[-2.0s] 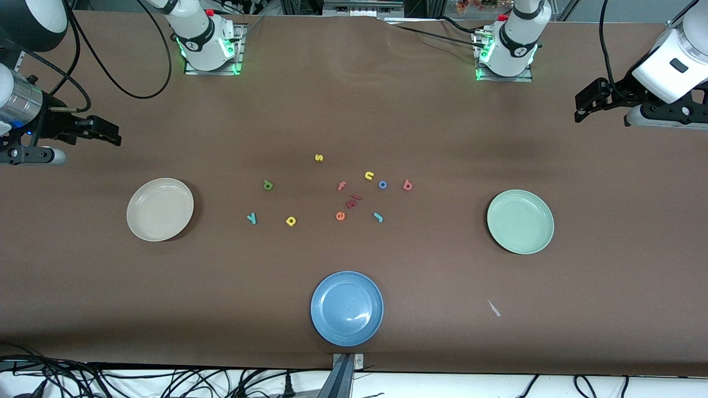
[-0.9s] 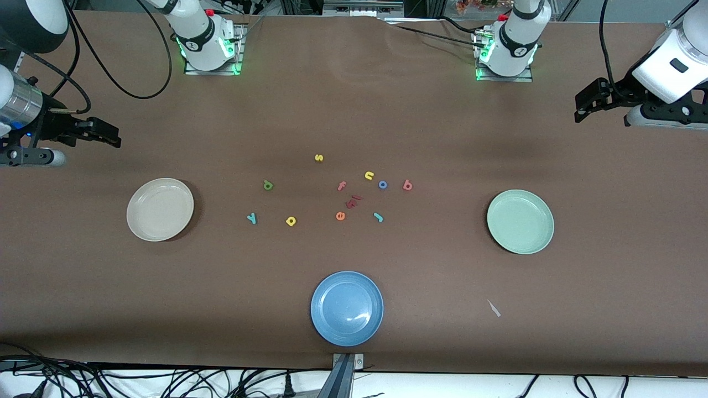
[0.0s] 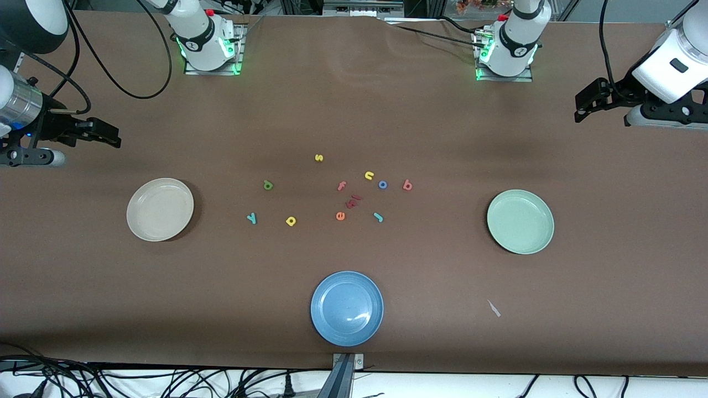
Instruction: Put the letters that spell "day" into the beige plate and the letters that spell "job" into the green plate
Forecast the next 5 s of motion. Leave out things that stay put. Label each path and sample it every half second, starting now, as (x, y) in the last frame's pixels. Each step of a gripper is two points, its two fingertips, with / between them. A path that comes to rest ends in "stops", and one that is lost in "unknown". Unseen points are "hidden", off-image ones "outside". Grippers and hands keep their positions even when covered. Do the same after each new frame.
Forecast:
robot's left gripper: (577, 119)/(622, 122) (577, 119)/(622, 122) (577, 119)/(622, 122) (577, 119)/(622, 122) (577, 119)/(622, 122) (577, 119)/(622, 122) (577, 119)/(622, 122) (577, 119)/(622, 122) (577, 119)/(622, 122) (577, 118)/(622, 121) (546, 129)/(587, 134)

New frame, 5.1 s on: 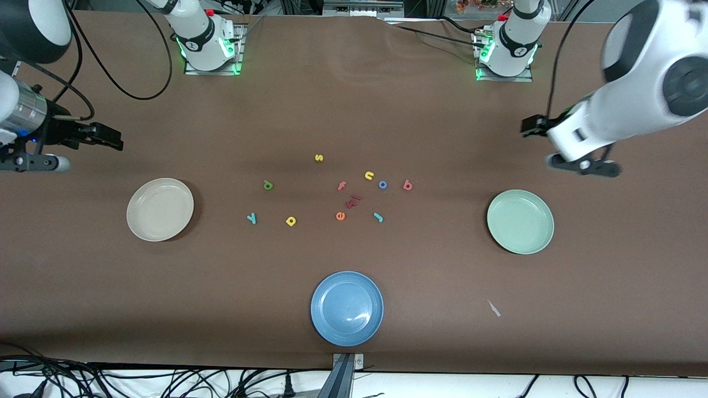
robot's left gripper: (526, 134)/(565, 140) (441, 167)/(473, 174) (405, 178)/(431, 182) (401, 181)/(417, 184) (399, 184)/(415, 186) (403, 185)/(412, 187) (408, 184)/(416, 186) (464, 198)/(472, 201) (509, 210)/(517, 214) (501, 211)/(516, 219) (472, 200)/(500, 212)
robot's right gripper: (80, 146)/(120, 147) (104, 156)/(141, 156) (153, 178)/(188, 176) (206, 205)/(237, 201) (220, 217)/(249, 206) (231, 223)/(256, 207) (234, 229)/(257, 212) (240, 226)/(257, 213) (244, 224)/(255, 216) stops

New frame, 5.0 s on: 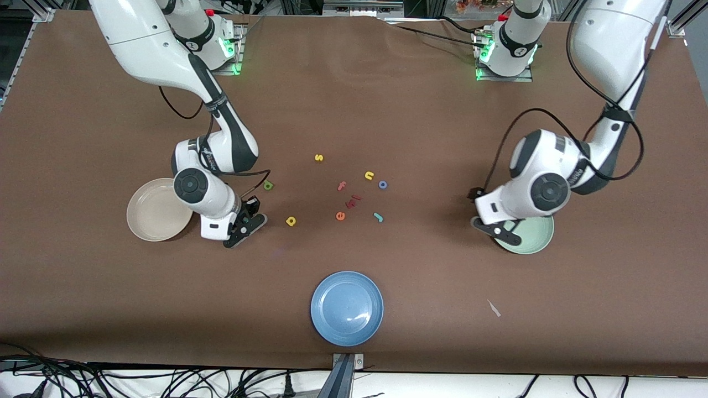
robot's left gripper: (473, 200)/(501, 213) (414, 187)/(444, 186) (371, 189)/(394, 176) (375, 186)/(386, 179) (374, 187)/(386, 180) (377, 188)/(384, 184) (397, 192)/(404, 189) (441, 203)/(450, 202) (504, 210)/(512, 211) (523, 215)/(531, 218) (517, 214)/(538, 223)
robot's right gripper: (245, 223)/(251, 218) (201, 219)/(209, 215) (165, 203)/(172, 200) (160, 203)/(175, 198) (171, 202)/(200, 192) (210, 198)/(239, 195) (248, 184)/(275, 186) (255, 181)/(280, 184) (258, 181)/(278, 184) (261, 183)/(274, 184) (263, 184)/(273, 185)

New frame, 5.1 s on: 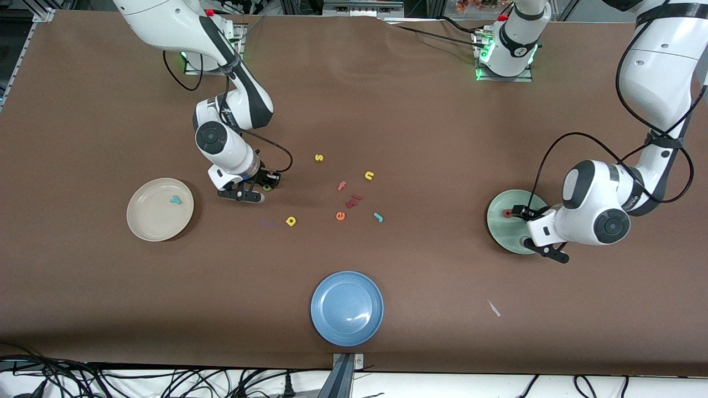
green letter d: (268, 185) (236, 192) (202, 199) (185, 205) hidden hidden (185, 208) stops
robot's left gripper: (514, 213)/(537, 223) (460, 204)/(490, 207) (409, 201)/(437, 191) (373, 214)/(392, 199) (370, 216)/(381, 207) (371, 216)/(380, 208) (373, 214)/(375, 211) (395, 215)/(398, 213) (458, 207)/(462, 206) (516, 214)/(519, 214) (497, 223)/(505, 224)
robot's right gripper: (263, 184)/(272, 185) (235, 192)/(245, 192) (193, 198)/(203, 196) (166, 205)/(178, 201) (170, 214)/(198, 202) (212, 214)/(239, 200) (248, 221)/(273, 204) (262, 228)/(286, 210) (272, 229)/(295, 211) (281, 225)/(299, 209) (285, 226)/(298, 215)

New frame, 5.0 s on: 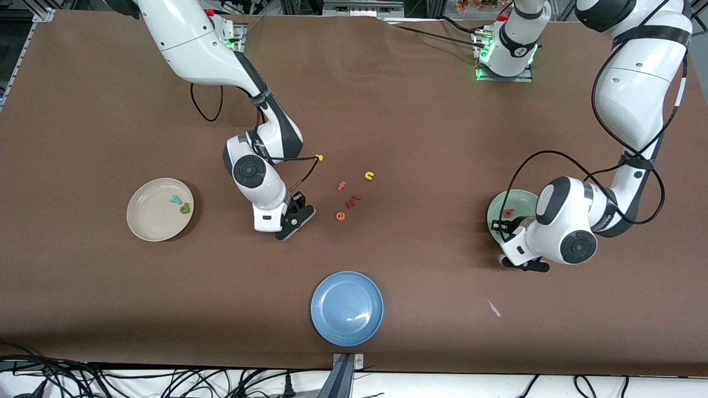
robot's left gripper: (497, 223)/(505, 224) (489, 214)/(516, 220) (509, 169)/(547, 178) (566, 142)/(613, 147) (559, 138)/(604, 141) (566, 129)/(610, 131) stops
robot's right gripper: (285, 226)/(298, 215) (289, 225)/(295, 219) (281, 224)/(288, 219) (222, 221)/(230, 217) (173, 211)/(181, 207) (153, 212)/(177, 203) (166, 208)/(197, 198) (183, 197)/(217, 190) (173, 178)/(210, 167) (92, 129)/(136, 122) (70, 127)/(113, 123)

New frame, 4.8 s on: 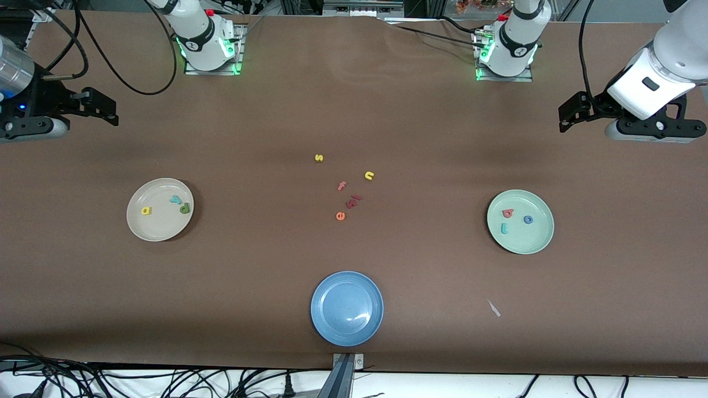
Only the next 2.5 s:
robot's right gripper: (71, 126)/(115, 122) (73, 127)/(116, 125) (72, 137)/(116, 134) (72, 142)/(116, 140) stops

